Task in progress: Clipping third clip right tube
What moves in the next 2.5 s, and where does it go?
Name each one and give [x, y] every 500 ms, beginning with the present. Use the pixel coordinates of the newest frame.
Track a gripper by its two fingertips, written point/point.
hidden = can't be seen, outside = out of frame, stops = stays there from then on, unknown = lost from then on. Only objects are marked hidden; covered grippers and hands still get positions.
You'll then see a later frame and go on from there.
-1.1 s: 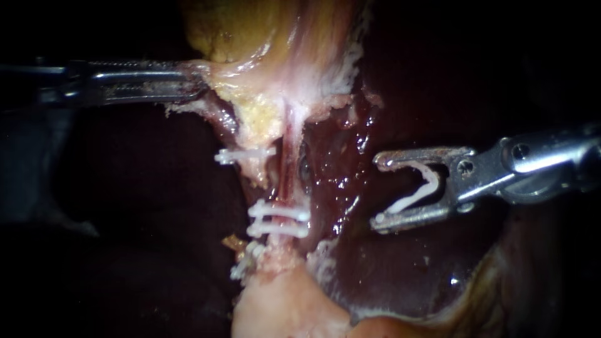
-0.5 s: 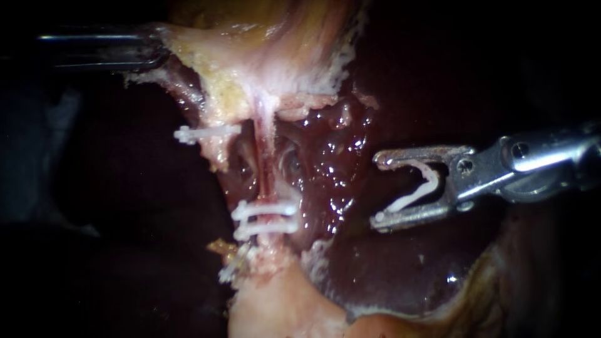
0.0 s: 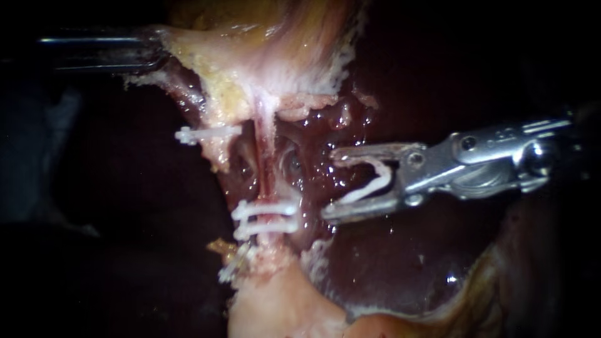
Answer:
white surgical clip: [365, 182] [304, 172] [275, 167] [261, 169] [257, 170] [254, 169]
right gripper: [332, 155]/[322, 215] [279, 151]/[264, 202] [250, 147]/[233, 195] [229, 151]/[215, 199] [215, 154]/[209, 201] [211, 161]/[208, 189]

